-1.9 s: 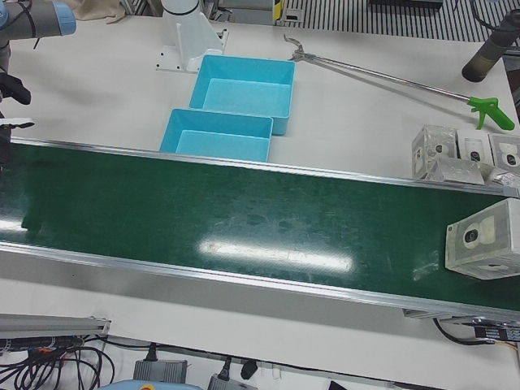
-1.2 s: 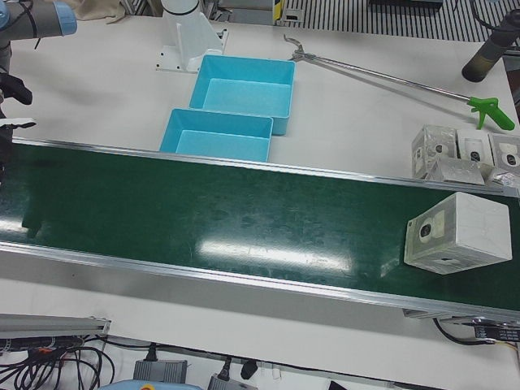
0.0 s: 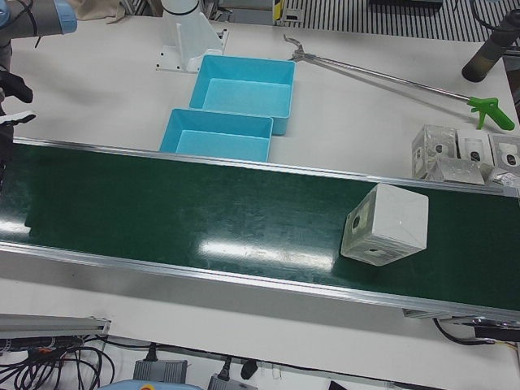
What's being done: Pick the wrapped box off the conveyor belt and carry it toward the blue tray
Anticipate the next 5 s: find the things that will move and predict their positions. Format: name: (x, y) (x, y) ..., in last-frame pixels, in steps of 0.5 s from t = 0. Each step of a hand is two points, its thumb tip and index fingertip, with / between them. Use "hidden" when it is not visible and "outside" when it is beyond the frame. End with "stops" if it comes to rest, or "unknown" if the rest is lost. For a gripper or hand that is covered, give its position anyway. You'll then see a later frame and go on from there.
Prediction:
white plastic-wrapped box: (385, 225) (358, 221) (334, 218) (311, 215) (286, 213) (260, 210) (233, 207) (203, 203) (172, 200) (144, 197) (117, 193)
five-fingered robot hand: (35, 115)/(2, 180) (32, 115)/(2, 179) (34, 116)/(3, 186) (36, 117)/(6, 195) (40, 117)/(9, 199) (45, 117)/(14, 199) (44, 120)/(15, 201) (33, 131)/(8, 207) (21, 142)/(2, 212) (22, 140)/(0, 211) (28, 133)/(1, 210)

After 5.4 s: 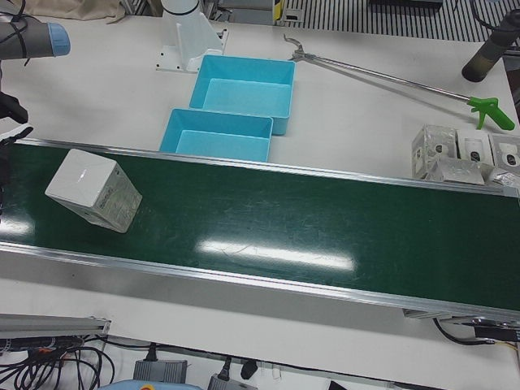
white plastic-wrapped box: (95, 191) (72, 188) (50, 185) (37, 173) (35, 149) (33, 126) (57, 102) (108, 81) (165, 84) (215, 96) (249, 125)
small plastic-wrapped box: (505, 179) (505, 179) (505, 179) (505, 179) (505, 179) (505, 179) (505, 179) (505, 179) hidden hidden (518, 232)
five-fingered robot hand: (32, 128)/(2, 208) (38, 134)/(4, 212) (43, 140)/(6, 216) (44, 136)/(12, 209) (39, 118)/(22, 188) (34, 101)/(33, 167) (57, 80)/(68, 145) (109, 60)/(128, 125) (163, 63)/(184, 127) (205, 64)/(226, 128) (226, 59)/(245, 127)

